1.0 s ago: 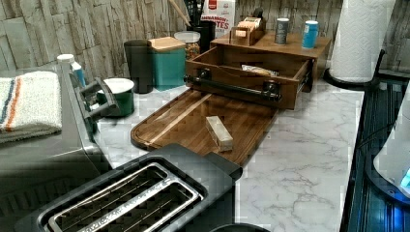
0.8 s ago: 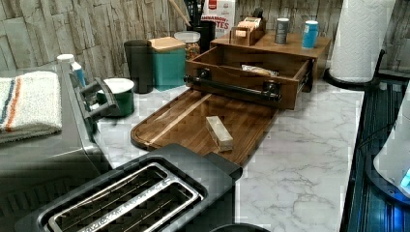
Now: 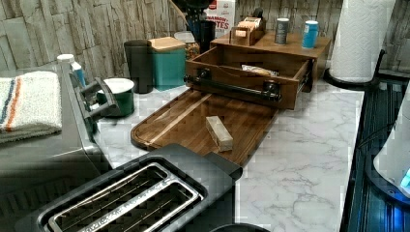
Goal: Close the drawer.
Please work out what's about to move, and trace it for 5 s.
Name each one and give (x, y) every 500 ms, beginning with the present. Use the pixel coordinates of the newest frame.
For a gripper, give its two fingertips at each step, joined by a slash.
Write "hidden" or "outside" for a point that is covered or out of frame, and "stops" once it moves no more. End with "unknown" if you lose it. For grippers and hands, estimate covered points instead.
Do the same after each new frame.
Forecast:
black robot gripper: (198, 42)/(195, 40) (196, 59)/(193, 57) (182, 58)/(180, 56) (177, 62)/(176, 60) (183, 92)/(183, 90) (189, 123)/(190, 119) (193, 141)/(194, 137) stops

